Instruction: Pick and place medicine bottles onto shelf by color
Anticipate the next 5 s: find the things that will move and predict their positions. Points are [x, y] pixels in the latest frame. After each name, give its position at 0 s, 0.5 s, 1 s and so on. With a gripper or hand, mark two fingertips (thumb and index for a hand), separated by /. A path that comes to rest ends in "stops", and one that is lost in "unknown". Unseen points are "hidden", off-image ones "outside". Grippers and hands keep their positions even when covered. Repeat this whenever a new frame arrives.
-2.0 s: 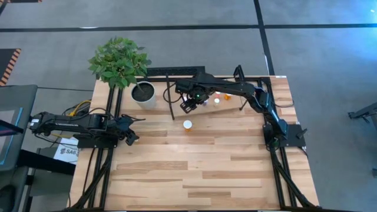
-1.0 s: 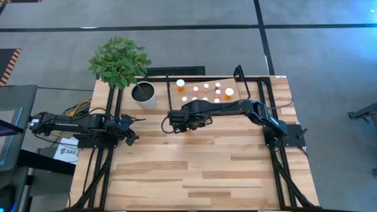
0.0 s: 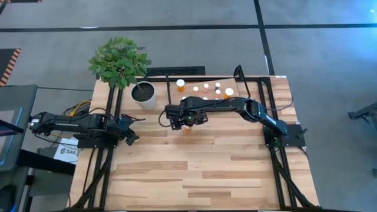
orange pill bottle with white cap: [187, 125] [187, 125] [187, 125] [187, 125] [186, 125] [186, 125] [189, 121] [202, 106] [218, 84] [227, 75] [227, 76]
gloved human hand: outside outside outside outside outside outside outside outside [257, 208]/[266, 201] [255, 201]/[264, 190] [249, 195]/[257, 180]
robot's right gripper: [181, 127]/[196, 124] [180, 127]/[195, 124] [181, 126]/[193, 123] [181, 130]/[190, 127] [180, 129]/[190, 127] [181, 129]/[188, 127] [185, 125]/[193, 123] [200, 108]/[209, 107] [214, 86]/[223, 84] [225, 79]/[232, 75] [223, 82]/[229, 77]

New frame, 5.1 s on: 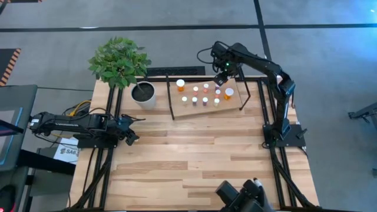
orange pill bottle with white cap: [227, 77] [225, 78] [225, 79] hidden hidden hidden hidden [224, 84] stops
gloved human hand: [247, 194]/[255, 178] [245, 194]/[249, 176] [245, 194]/[246, 176] [246, 195]/[246, 176] [246, 196]/[244, 177] [246, 197]/[243, 178] [246, 197]/[243, 180] [248, 196]/[245, 182] [250, 198]/[247, 182] outside outside
robot's right gripper: [223, 82]/[229, 77] [222, 84]/[227, 78] [222, 83]/[226, 77] [222, 85]/[226, 79] [222, 87]/[225, 80] [222, 88]/[225, 81] [222, 88]/[225, 81] [222, 89]/[228, 79] [223, 87]/[230, 77] [222, 77]/[231, 67] [224, 75]/[236, 69]

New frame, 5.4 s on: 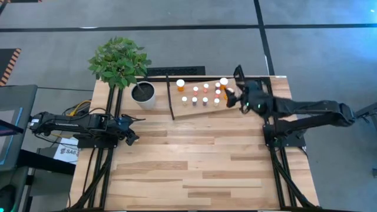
robot's right gripper: [224, 87]/[236, 82] [221, 106]/[234, 102] [222, 110]/[234, 105] [222, 102]/[230, 92] [228, 99]/[234, 89] [231, 105]/[235, 93] [229, 112]/[232, 101] [230, 115]/[232, 104] [228, 118]/[230, 109] [228, 120]/[230, 113] [228, 121]/[230, 114]

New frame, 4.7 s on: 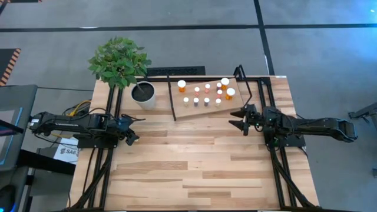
robot's left gripper: [134, 133]/[139, 138] [135, 131]/[139, 137] [134, 129]/[139, 135] [135, 127]/[142, 130] [137, 133]/[143, 131] [138, 131]/[145, 125] [131, 139]/[137, 130] [126, 140]/[131, 131] [125, 139]/[128, 130] [127, 141]/[130, 132] [128, 137]/[130, 131]

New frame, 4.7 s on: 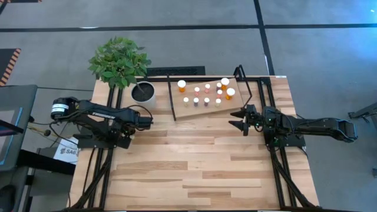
pale yellow vial with white cap: [130, 135] hidden hidden [132, 130] hidden hidden [144, 123] [144, 123] [144, 125] [149, 129] [155, 132]
robot's left gripper: [127, 140]/[130, 132] [129, 135]/[131, 131] [138, 126]/[142, 123] [144, 129]/[148, 127] [141, 131]/[146, 123] [136, 128]/[141, 117] [138, 127]/[142, 116] [138, 128]/[142, 119] [140, 128]/[141, 125] [147, 127]/[150, 125] [154, 126]/[157, 126]

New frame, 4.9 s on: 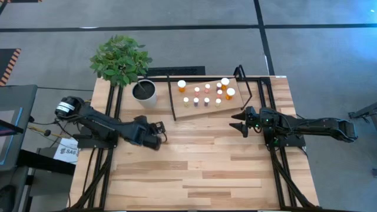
pale yellow vial with white cap: [154, 131] [156, 136] [159, 141] [160, 146] [161, 150] [162, 153] [162, 153] [161, 150] [160, 147] [163, 146] [163, 146]
robot's left gripper: [153, 127]/[156, 126] [156, 122]/[159, 122] [161, 134]/[164, 135] [166, 145]/[168, 147] [166, 148]/[168, 150] [166, 148]/[169, 150] [165, 148]/[168, 152] [165, 152]/[168, 156] [163, 151]/[166, 152] [158, 151]/[162, 149] [156, 147]/[166, 139]

